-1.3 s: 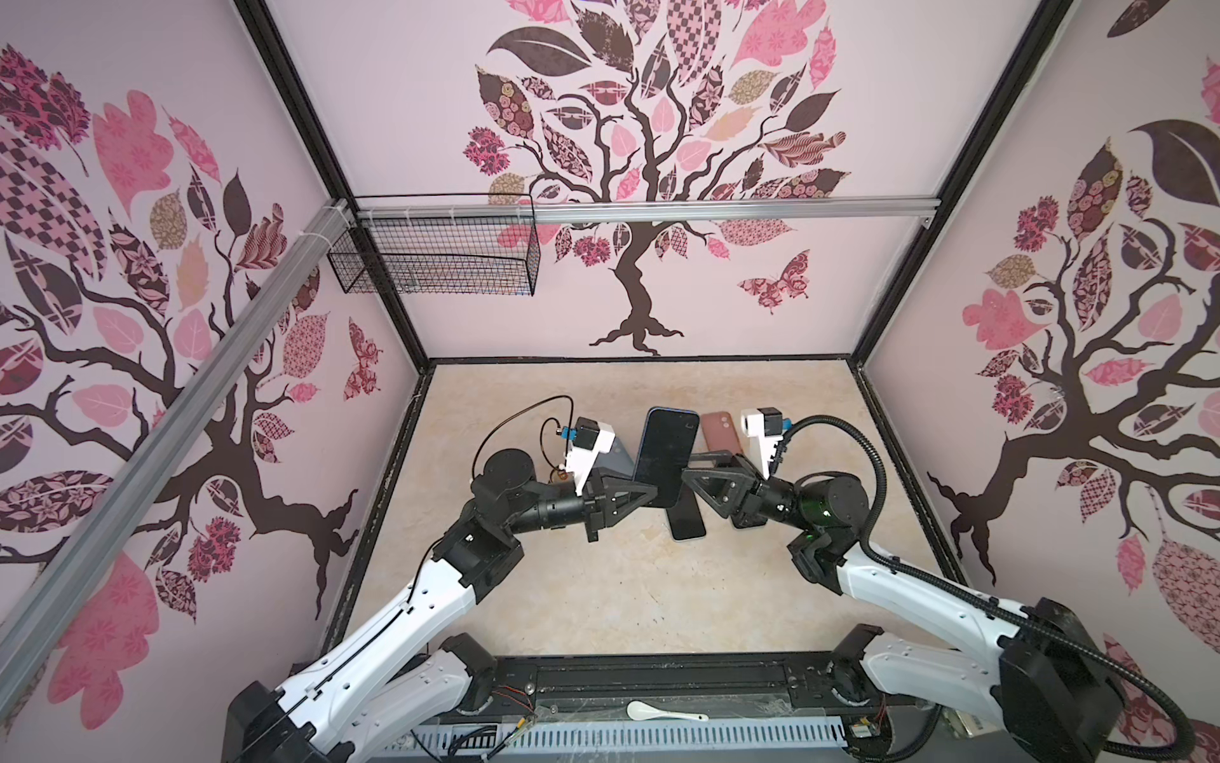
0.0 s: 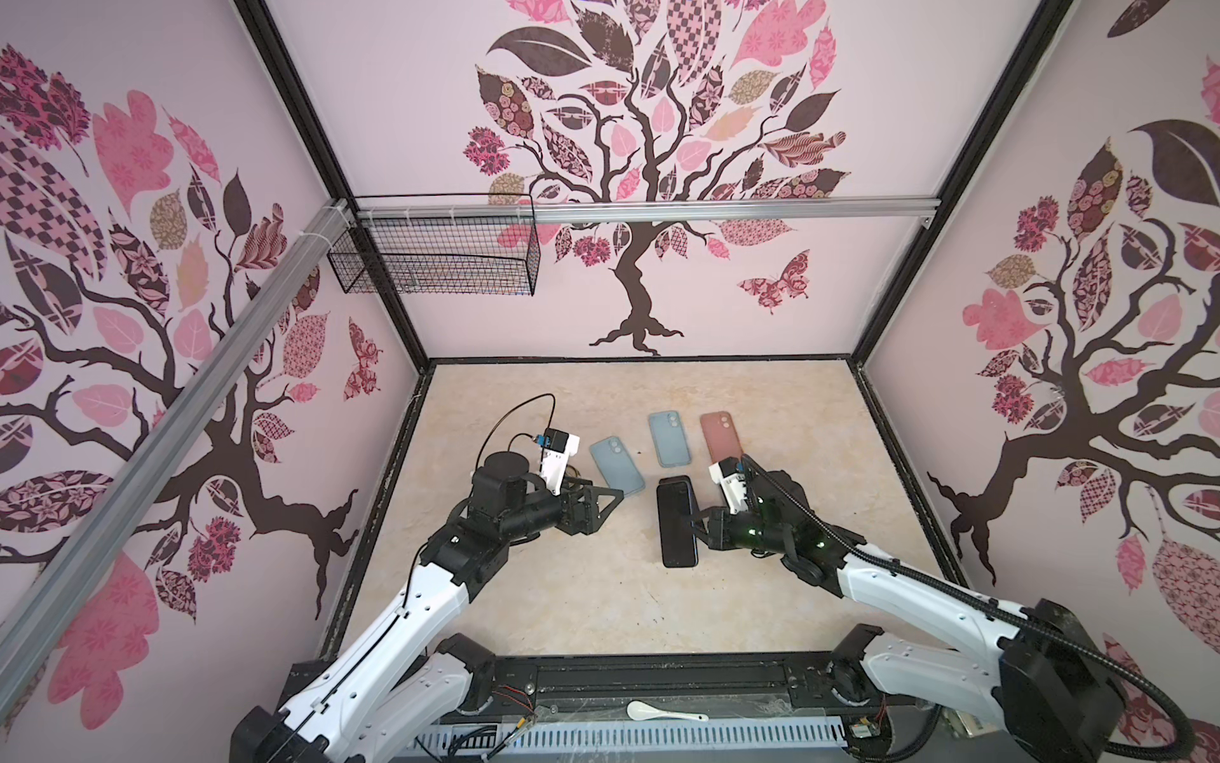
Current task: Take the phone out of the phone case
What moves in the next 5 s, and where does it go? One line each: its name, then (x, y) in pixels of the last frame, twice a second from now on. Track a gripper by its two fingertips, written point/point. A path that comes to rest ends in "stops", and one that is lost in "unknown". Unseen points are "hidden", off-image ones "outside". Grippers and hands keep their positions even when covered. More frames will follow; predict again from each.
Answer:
black phone: (677, 523) (666, 529) (650, 525) (641, 510) stops
robot's left gripper: (593, 484)/(622, 495) (582, 474)/(620, 480) (555, 472)/(600, 472) (550, 472)/(596, 473) (551, 472)/(597, 473) (554, 474)/(599, 474) (552, 473)/(597, 473) (504, 465)/(543, 447) (502, 452)/(532, 428) (517, 435)/(550, 415) (517, 437)/(551, 417)
robot's right gripper: (683, 522)/(686, 522) (669, 524)/(672, 525) (656, 523)/(659, 524) (645, 498)/(647, 499) (644, 502)/(646, 504) (642, 505)/(647, 508) (644, 509)/(652, 513) (650, 494)/(663, 497) (627, 441)/(642, 439) (618, 438)/(630, 435) (621, 441)/(627, 439)

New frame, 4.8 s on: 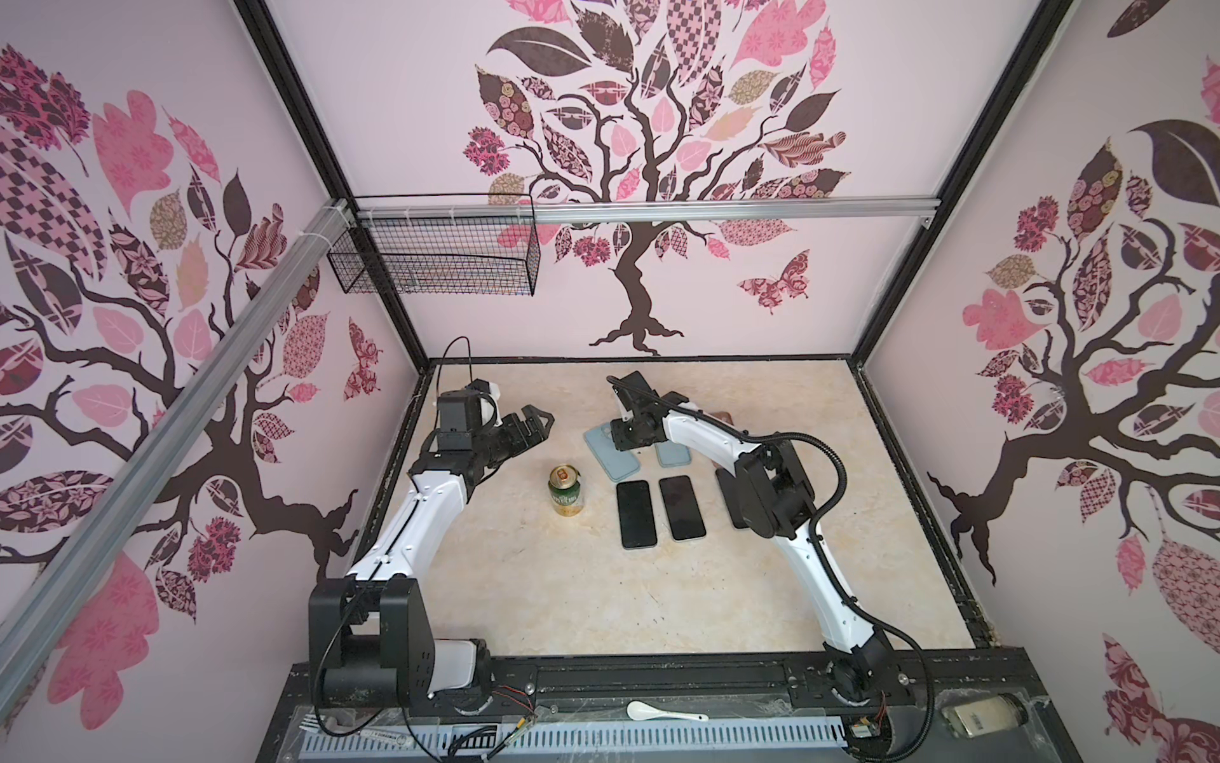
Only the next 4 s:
robot's left gripper: (518, 436)/(551, 417) (519, 437)/(552, 418) (520, 437)/(554, 418) (509, 429)/(545, 411) (445, 435)/(494, 417) (443, 476)/(492, 460) (459, 468)/(507, 461) (466, 454)/(511, 449) (468, 458)/(513, 453)
robot's right gripper: (617, 440)/(628, 437) (626, 439)/(629, 439) (638, 435)/(639, 435) (631, 421)/(646, 420) (691, 412)/(731, 415) (776, 458)/(825, 459) stops

